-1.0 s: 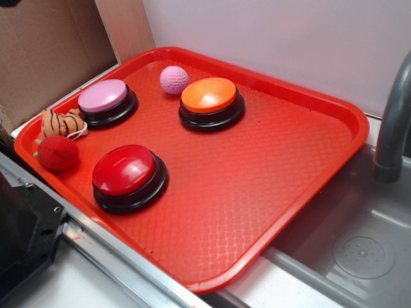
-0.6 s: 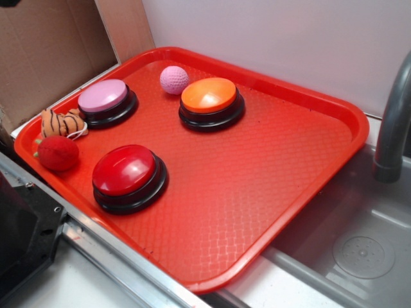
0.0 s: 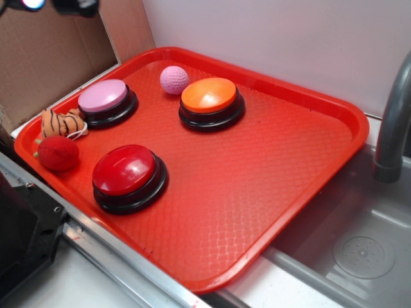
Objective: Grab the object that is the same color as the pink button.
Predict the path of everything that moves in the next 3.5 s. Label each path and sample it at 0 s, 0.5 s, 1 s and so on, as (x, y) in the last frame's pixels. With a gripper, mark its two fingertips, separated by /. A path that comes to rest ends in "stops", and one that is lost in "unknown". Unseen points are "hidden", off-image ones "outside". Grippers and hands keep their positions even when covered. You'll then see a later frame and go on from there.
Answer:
pink golf ball: (174, 80) (174, 80) (174, 80) (174, 81) (175, 81) (178, 82) (175, 83) (171, 49)
robot's right gripper: (46, 10)/(91, 15) (112, 27)/(160, 25) (143, 50)/(188, 43) (155, 64)/(195, 54) (154, 79)/(194, 72) (160, 88)/(200, 81) (166, 87)/(192, 83) (166, 48)/(191, 46)

